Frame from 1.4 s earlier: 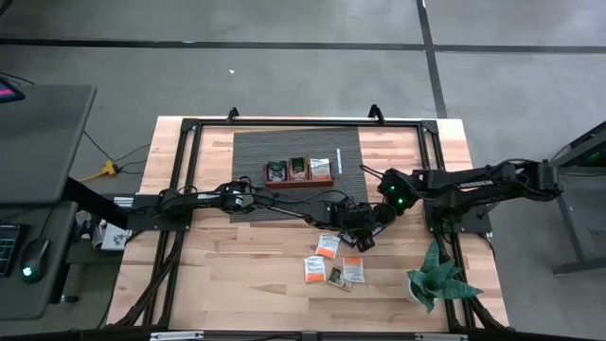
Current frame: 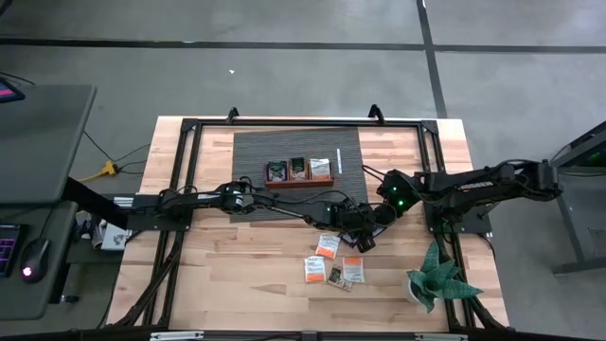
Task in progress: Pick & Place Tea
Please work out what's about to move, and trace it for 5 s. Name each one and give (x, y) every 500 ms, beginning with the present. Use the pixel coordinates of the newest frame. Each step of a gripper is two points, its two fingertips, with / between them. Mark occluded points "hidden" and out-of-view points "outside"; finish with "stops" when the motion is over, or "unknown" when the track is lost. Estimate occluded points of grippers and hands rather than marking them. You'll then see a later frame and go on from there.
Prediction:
dark tea packet: (375, 226) (376, 222) (376, 218) (377, 215) (380, 212) (382, 209) (384, 207) (386, 204) (388, 202) stops
robot's left gripper: (362, 221)/(367, 230) (362, 221)/(367, 231) (360, 214)/(364, 224) (362, 201)/(366, 212) (374, 194)/(378, 205) (381, 192)/(385, 203) (382, 191)/(387, 202) (381, 190)/(386, 200) (369, 181)/(375, 191) (380, 190)/(384, 201) (385, 192)/(388, 202)
robot's right gripper: (378, 226)/(381, 223) (380, 224)/(381, 224) (380, 222)/(380, 222) (381, 203)/(381, 203) (387, 196)/(387, 196) (386, 201)/(386, 201) (386, 201)/(386, 201) (388, 197)/(388, 197) (392, 193)/(392, 193) stops

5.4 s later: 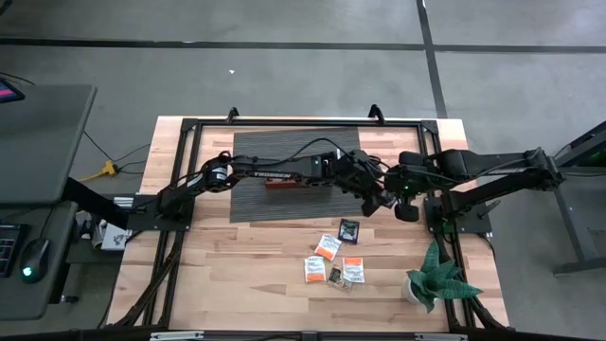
dark tea packet: (389, 199) (386, 200) (386, 200) (386, 201) (392, 193) (393, 192) (388, 178) (379, 157) (351, 142) (307, 149) (282, 162)
robot's left gripper: (386, 191)/(390, 200) (382, 182)/(387, 192) (384, 189)/(387, 197) (385, 197)/(385, 197) (388, 193)/(388, 193) (388, 192)/(388, 192) (384, 172)/(384, 172) (373, 154)/(373, 154) (351, 135)/(351, 135) (303, 151)/(303, 151) (276, 166)/(276, 166)
robot's right gripper: (390, 192)/(390, 192) (388, 193)/(388, 193) (388, 192)/(388, 192) (388, 193)/(388, 193) (393, 186)/(393, 186) (397, 180)/(398, 176) (400, 171)/(405, 162) (404, 165)/(410, 156) (403, 161)/(409, 153) (391, 160)/(398, 153) (379, 161)/(385, 155)

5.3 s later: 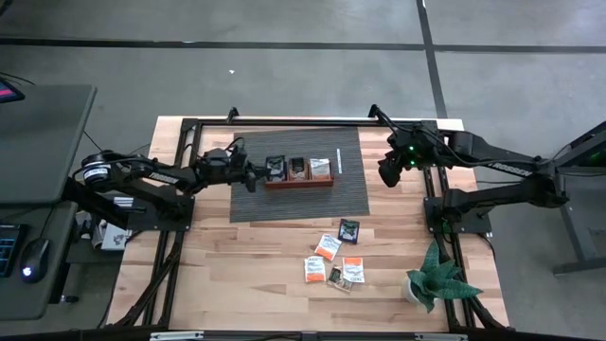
robot's left gripper: (272, 169)/(272, 169) (272, 172)/(272, 172) (276, 170)/(276, 170) (278, 169)/(280, 172) (273, 160)/(277, 163) (273, 159)/(276, 162) (272, 157)/(276, 160) (267, 146)/(276, 154) (277, 179)/(279, 187) (280, 197)/(280, 207) (278, 208)/(280, 219)
robot's right gripper: (377, 163)/(384, 156) (376, 162)/(382, 155) (376, 162)/(382, 155) (376, 162)/(382, 155) (376, 162)/(382, 156) (376, 162)/(382, 156) (376, 162)/(382, 156) (366, 169)/(372, 162) (356, 195)/(360, 187) (355, 220)/(358, 211) (355, 230)/(358, 221)

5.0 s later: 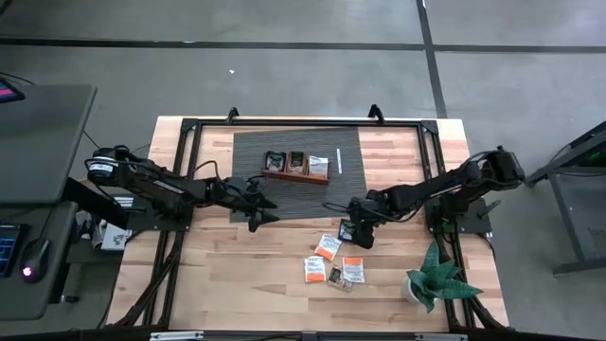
dark tea packet: (348, 230) (348, 230) (347, 230) (346, 229) (345, 228) (336, 217) (327, 205) (311, 185) (291, 163) (279, 161) (275, 163)
robot's left gripper: (278, 208)/(280, 219) (278, 207)/(280, 218) (276, 207)/(279, 218) (275, 207)/(278, 217) (274, 207)/(277, 218) (273, 207)/(277, 218) (275, 207)/(278, 217) (275, 207)/(278, 217) (270, 200)/(274, 210) (256, 187)/(261, 198) (251, 181)/(256, 191)
robot's right gripper: (355, 230)/(358, 221) (354, 229)/(357, 220) (353, 233)/(356, 225) (354, 233)/(357, 227) (355, 229)/(355, 229) (348, 224)/(348, 224) (331, 213)/(331, 213) (317, 179)/(317, 179) (294, 162)/(294, 162) (280, 158)/(280, 158) (282, 158)/(282, 158)

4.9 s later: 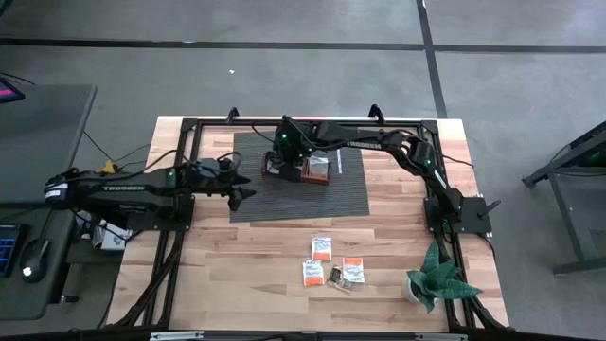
robot's right gripper: (282, 159)/(282, 159) (282, 155)/(282, 155) (282, 153)/(282, 153) (282, 159)/(282, 159) (279, 164)/(279, 164) (277, 169)/(278, 164) (281, 166)/(282, 159) (315, 204)/(314, 197) (325, 237)/(324, 229) (324, 249)/(324, 242) (322, 247)/(322, 239)

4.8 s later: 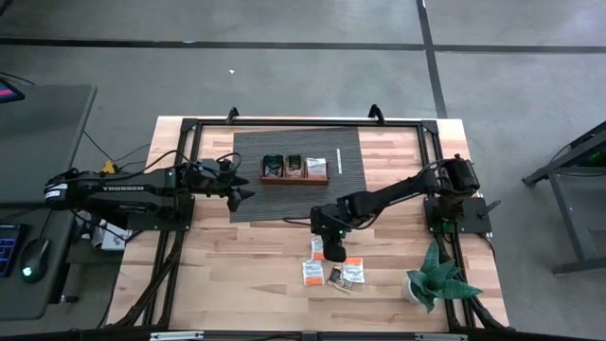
white and orange tea packet: (321, 248) (321, 248) (321, 248) (321, 247) (320, 244) (319, 240) (318, 216) (316, 188) (316, 172) (318, 164) (316, 166)
robot's right gripper: (323, 249)/(323, 241) (320, 248)/(320, 241) (323, 249)/(324, 240) (330, 248)/(331, 236) (330, 240)/(332, 231) (327, 237)/(327, 237) (320, 218)/(320, 218) (315, 190)/(315, 190) (321, 156)/(321, 156) (318, 155)/(318, 155) (319, 163)/(319, 163)

